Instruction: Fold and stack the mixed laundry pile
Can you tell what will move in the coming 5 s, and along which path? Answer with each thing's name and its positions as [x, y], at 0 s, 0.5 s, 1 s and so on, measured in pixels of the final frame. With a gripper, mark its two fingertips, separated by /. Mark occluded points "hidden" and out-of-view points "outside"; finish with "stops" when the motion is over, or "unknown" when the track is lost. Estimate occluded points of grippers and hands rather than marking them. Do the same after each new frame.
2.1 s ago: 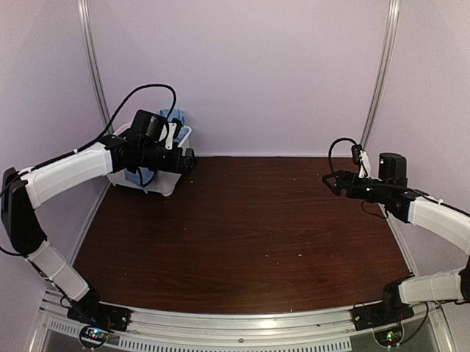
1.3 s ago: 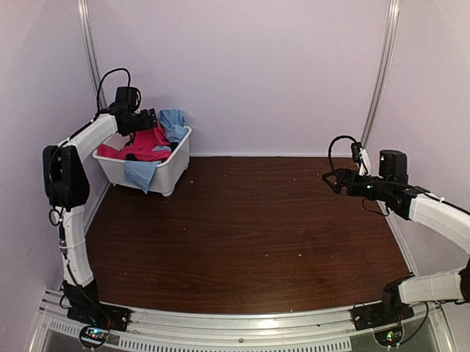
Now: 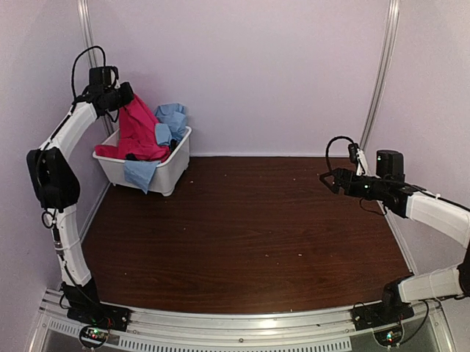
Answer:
pink trousers: [137, 133] [126, 107] [181, 102] [223, 181] [255, 242] [256, 242] [259, 243] [262, 245] [248, 243] [240, 242] [241, 240]
robot's left gripper: [131, 95]/[132, 94] [123, 45]/[123, 45] outside [240, 36]/[249, 32] [206, 185]/[229, 190] [189, 223]/[206, 224] [209, 221]/[223, 221] [209, 222]/[210, 222] [154, 212]/[155, 213] [137, 202]/[142, 204] [148, 226]/[166, 232]
robot's right gripper: [320, 177]/[337, 181] [319, 171]/[334, 175] [315, 167]/[329, 170] [318, 163]/[333, 167] [322, 171]/[338, 175] [295, 225]/[312, 225] [289, 236]/[307, 236] [301, 229]/[301, 229] [342, 199]/[343, 199] [334, 212]/[335, 212] [332, 213]/[332, 213]

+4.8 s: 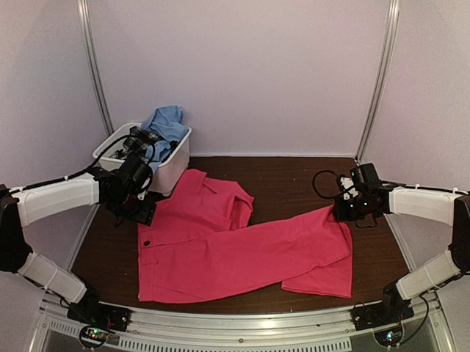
pink trousers: [239, 242] [246, 235] [224, 235] [224, 235] [215, 235] [219, 238] [217, 243] [215, 247] [213, 252] stops
robot's left gripper: [132, 212]/[152, 218] [159, 246]/[175, 251] [113, 232]/[134, 232] [143, 229]/[162, 233] [136, 243]/[154, 243] [111, 231]/[133, 229] [159, 237]/[180, 243] [119, 242]/[145, 241] [166, 195]/[189, 203] [190, 185]/[208, 195] [189, 186]/[206, 194]
robot's right gripper: [332, 214]/[333, 214] [337, 185]/[338, 185] [305, 208]/[326, 205] [319, 227]/[342, 230] [311, 239]/[331, 245] [340, 211]/[358, 220] [311, 241]/[328, 246] [337, 236]/[355, 250] [325, 226]/[340, 236] [316, 213]/[329, 222] [314, 213]/[327, 222]

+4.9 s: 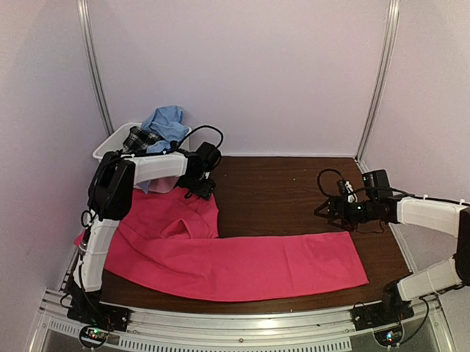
pink trousers: [213, 252] [213, 250] [213, 246] [215, 245] [216, 244] [220, 240] [226, 240] [229, 243] stops
robot's left gripper: [189, 186]/[206, 194] [197, 187]/[197, 187] [210, 135]/[211, 135] [240, 130]/[240, 130] [252, 132]/[253, 132] [212, 137]/[233, 131] [129, 229]/[140, 223] [107, 242]/[119, 233] [197, 179]/[215, 191] [232, 204]/[237, 222] [257, 202]/[260, 224]
robot's right gripper: [314, 213]/[327, 222] [313, 213]/[326, 222] [297, 190]/[308, 196] [266, 149]/[277, 149] [240, 147]/[253, 147] [261, 149]/[262, 149] [335, 140]/[335, 140] [354, 172]/[367, 189] [341, 172]/[353, 184] [332, 182]/[344, 194] [332, 183]/[344, 194]

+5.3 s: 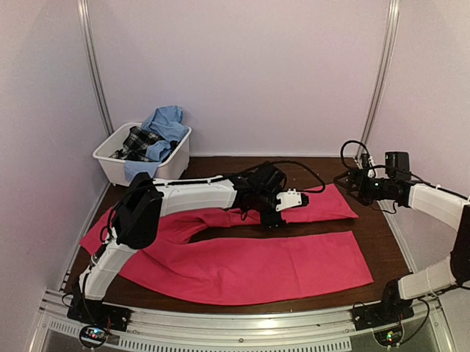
pink trousers: [228, 246] [226, 249] [224, 252] [222, 255] [222, 255] [222, 255] [223, 251] [228, 246] [232, 248] [238, 249] [240, 251]
robot's left gripper: [282, 201]/[285, 226] [285, 219]/[285, 220] [263, 165]/[264, 170] [229, 188]/[243, 197] [188, 174]/[209, 175] [185, 169]/[206, 169] [183, 167]/[205, 170] [203, 178]/[221, 195] [220, 201]/[230, 219] [227, 185]/[230, 189] [219, 197]/[226, 212]
robot's right gripper: [334, 180]/[346, 191] [335, 177]/[348, 187] [334, 173]/[344, 181] [319, 190]/[331, 193] [251, 250]/[265, 234] [248, 262]/[259, 243] [271, 199]/[271, 198] [349, 182]/[349, 182] [359, 182]/[359, 182] [378, 191]/[379, 191] [377, 198]/[378, 199]

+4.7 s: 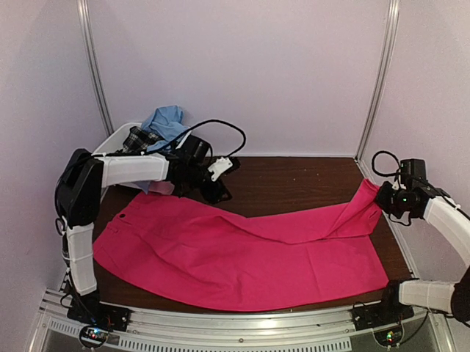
pink trousers: [240, 251] [240, 251] [240, 248] [240, 245] [239, 246] [239, 246] [244, 241] [250, 239] [249, 241] [247, 245] [245, 249]
robot's left gripper: [224, 187]/[231, 199] [217, 193]/[223, 207] [207, 210]/[208, 214] [192, 190]/[194, 191] [186, 172]/[206, 188] [187, 199]/[208, 213] [166, 192]/[191, 199] [143, 233]/[168, 234] [138, 244]/[164, 240] [134, 248]/[158, 241] [127, 235]/[153, 229]
robot's right gripper: [377, 199]/[378, 200] [377, 199]/[378, 199] [378, 202]/[379, 202] [377, 206]/[377, 206] [365, 191]/[385, 206] [325, 222]/[344, 235] [341, 220]/[357, 240] [350, 215]/[365, 233] [333, 206]/[348, 219] [330, 215]/[345, 228] [335, 212]/[351, 225]

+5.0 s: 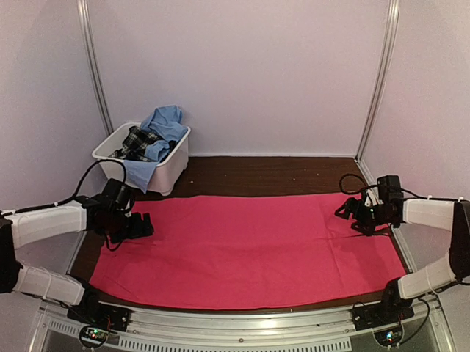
pink trousers: [245, 249] [245, 249] [245, 249] [245, 249] [245, 249] [245, 249] [245, 255] [244, 261] [244, 258] [246, 241] [250, 235]
robot's left gripper: [127, 235]/[153, 229] [106, 204]/[124, 193] [112, 204]/[125, 194] [115, 206]/[128, 196] [118, 204]/[129, 196] [126, 199]/[126, 199] [117, 187]/[117, 187] [102, 205]/[103, 205] [116, 245]/[116, 244] [120, 199]/[120, 199] [104, 190]/[105, 190]
robot's right gripper: [335, 212]/[351, 225] [330, 181]/[345, 189] [285, 182]/[298, 178] [279, 202]/[289, 193] [283, 200]/[284, 199] [282, 200]/[283, 200] [283, 201]/[283, 201] [293, 233]/[293, 233] [288, 255]/[288, 255] [289, 222]/[289, 222] [305, 207]/[306, 207]

